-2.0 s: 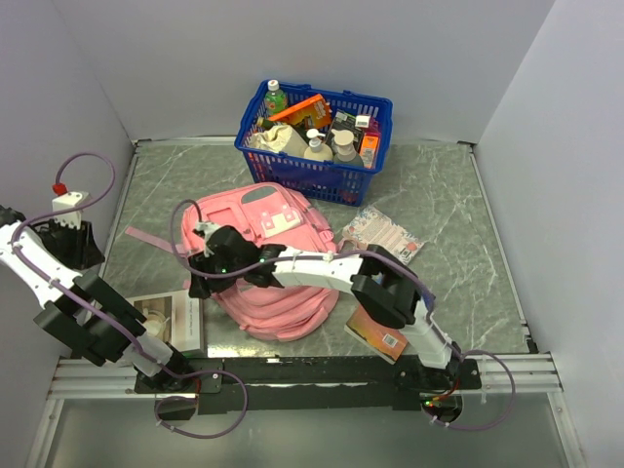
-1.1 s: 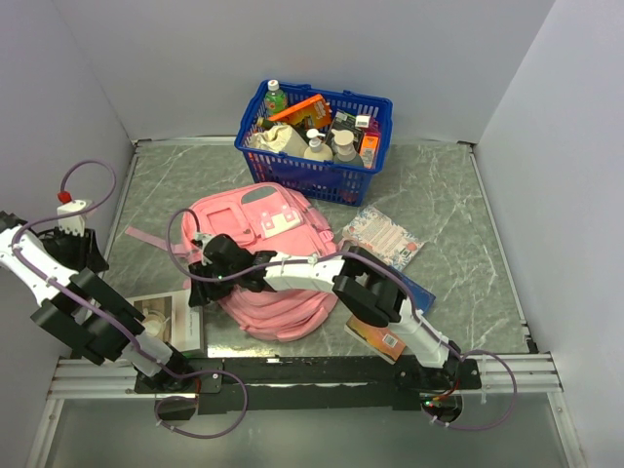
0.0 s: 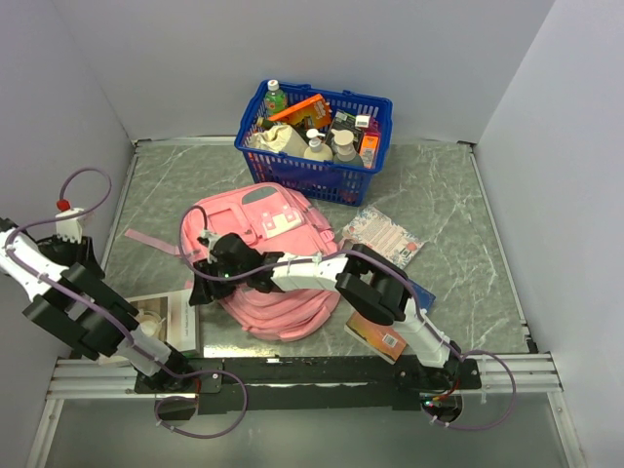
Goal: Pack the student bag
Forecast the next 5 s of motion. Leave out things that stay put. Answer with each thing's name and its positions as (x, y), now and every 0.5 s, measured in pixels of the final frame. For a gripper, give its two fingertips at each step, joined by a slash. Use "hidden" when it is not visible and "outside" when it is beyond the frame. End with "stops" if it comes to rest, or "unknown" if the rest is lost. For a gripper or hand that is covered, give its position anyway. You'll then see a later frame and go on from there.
white book with coffee cup cover: (150, 326) (151, 326) (152, 326) (154, 325) (161, 324) (162, 322) (160, 321) (159, 319) (185, 288) (221, 244) (271, 245)
robot's left gripper: (97, 273)/(104, 274) (101, 324)/(107, 325) (81, 332)/(94, 333) (98, 331)/(112, 331) (109, 328)/(123, 328) (110, 329)/(122, 329) (110, 328)/(123, 328) (112, 323)/(125, 325) (89, 289)/(105, 293) (76, 273)/(94, 275) (169, 223)/(182, 238)
robot's right gripper: (191, 302)/(202, 298) (186, 293)/(196, 289) (186, 293)/(196, 289) (185, 293)/(195, 290) (185, 292)/(193, 290) (201, 300)/(211, 296) (191, 298)/(201, 295) (197, 295)/(197, 295) (185, 284)/(185, 284) (211, 238)/(211, 238) (325, 247)/(325, 247)

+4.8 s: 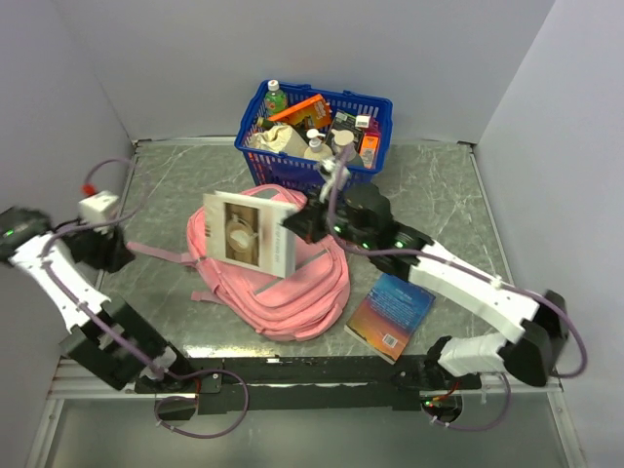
white book with coffee cup cover: (250, 234) (293, 256) (336, 277) (361, 291) (363, 292) (364, 292) (367, 295) (368, 295) (367, 292) (371, 293) (377, 297)
robot's left gripper: (117, 246)/(134, 255) (234, 228)/(240, 245) (278, 245)/(281, 264) (273, 263)/(277, 285) (277, 265)/(282, 288) (278, 273)/(285, 306) (282, 278)/(287, 312) (287, 290)/(289, 324) (284, 285)/(287, 301) (258, 269)/(259, 269) (258, 247)/(258, 247)
robot's right gripper: (282, 221)/(282, 221) (378, 264)/(378, 264) (394, 290)/(409, 297) (373, 308)/(398, 324) (371, 311)/(393, 329) (377, 305)/(400, 322) (384, 300)/(408, 317) (385, 299)/(409, 317) (384, 298)/(408, 316) (390, 283)/(416, 300) (386, 269)/(414, 284)

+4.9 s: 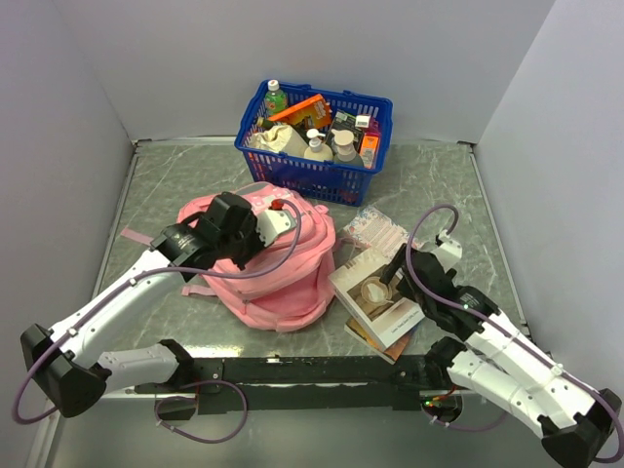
white book with coffee cup cover: (377, 297) (377, 297) (383, 299) (380, 296) (369, 289) (350, 281) (320, 273) (298, 276) (297, 276) (282, 273) (266, 267)
robot's left gripper: (258, 248)/(258, 248) (264, 258)/(264, 258) (265, 265)/(265, 265) (265, 265)/(265, 265) (260, 261)/(260, 261) (258, 264)/(258, 264) (258, 263)/(258, 264) (257, 257)/(257, 257) (254, 254)/(254, 254) (255, 255)/(255, 255) (249, 252)/(249, 252)
robot's right gripper: (386, 269)/(414, 284) (392, 286)/(419, 304) (411, 282)/(439, 303) (419, 281)/(446, 303) (385, 281)/(410, 300) (348, 291)/(373, 304) (322, 272)/(344, 277) (313, 263)/(333, 263) (358, 262)/(358, 262) (303, 294)/(303, 294) (267, 286)/(267, 286)

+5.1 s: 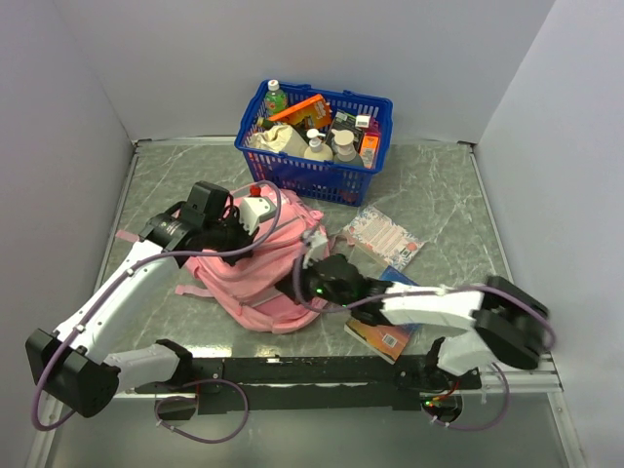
robot's right gripper: (276, 284)/(276, 284) (328, 262)/(328, 262) (312, 265)/(312, 265) (304, 265)/(330, 266) (332, 237)/(354, 256) (372, 232)/(383, 257) (367, 247)/(377, 270) (373, 242)/(381, 264) (389, 244)/(393, 254) (396, 247)/(396, 247) (394, 227)/(394, 227)

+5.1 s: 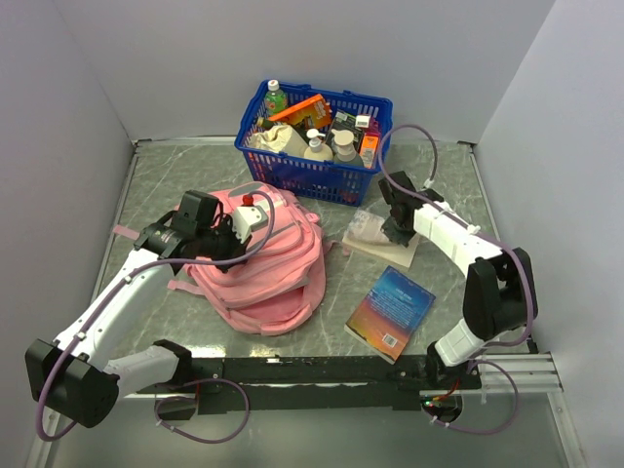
floral patterned book: (382, 238) (371, 243) (357, 228) (357, 228) (357, 228) (356, 228) (355, 226) (354, 222) (353, 221) (355, 227) (356, 229)
robot's left gripper: (245, 258)/(245, 259) (245, 258)/(245, 258) (245, 258)/(245, 259) (245, 259)/(245, 259) (245, 259)/(245, 259) (245, 259)/(245, 259) (240, 239)/(255, 267) (253, 273)/(259, 304) (264, 269)/(269, 302) (260, 281)/(260, 281) (248, 272)/(248, 272)
robot's right gripper: (394, 240)/(394, 240) (388, 237)/(388, 237) (376, 252)/(391, 260) (365, 250)/(377, 260) (362, 245)/(372, 256) (361, 241)/(371, 254) (364, 235)/(370, 243) (359, 235)/(363, 240) (361, 233)/(361, 233) (370, 214)/(370, 214) (368, 222)/(377, 231)

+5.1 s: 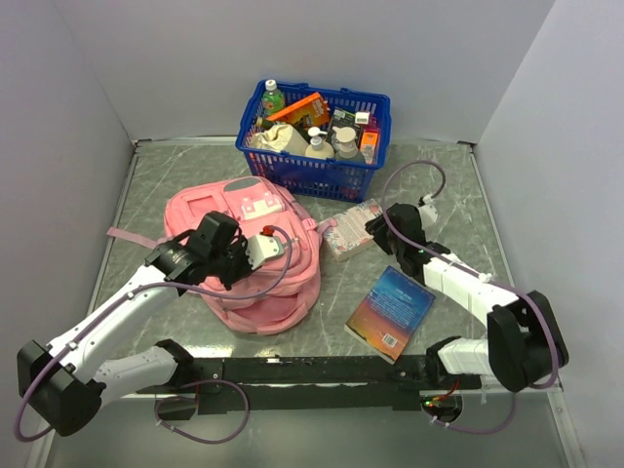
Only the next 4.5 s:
floral patterned book: (356, 229) (354, 229) (352, 227) (351, 226) (351, 225) (351, 224) (353, 222) (367, 201) (383, 220) (353, 268)
robot's left gripper: (248, 271)/(248, 271) (248, 262)/(248, 262) (248, 262)/(248, 262) (248, 263)/(248, 263) (248, 265)/(248, 265) (248, 265)/(248, 265) (248, 265)/(248, 265) (245, 258)/(245, 258) (246, 247)/(246, 247) (247, 243)/(247, 243)
robot's right gripper: (368, 223)/(377, 234) (363, 234)/(374, 247) (359, 228)/(368, 239) (356, 228)/(364, 237) (357, 216)/(365, 225) (353, 214)/(361, 224) (357, 225)/(357, 225) (369, 191)/(369, 191) (388, 214)/(388, 214) (361, 260)/(361, 260)

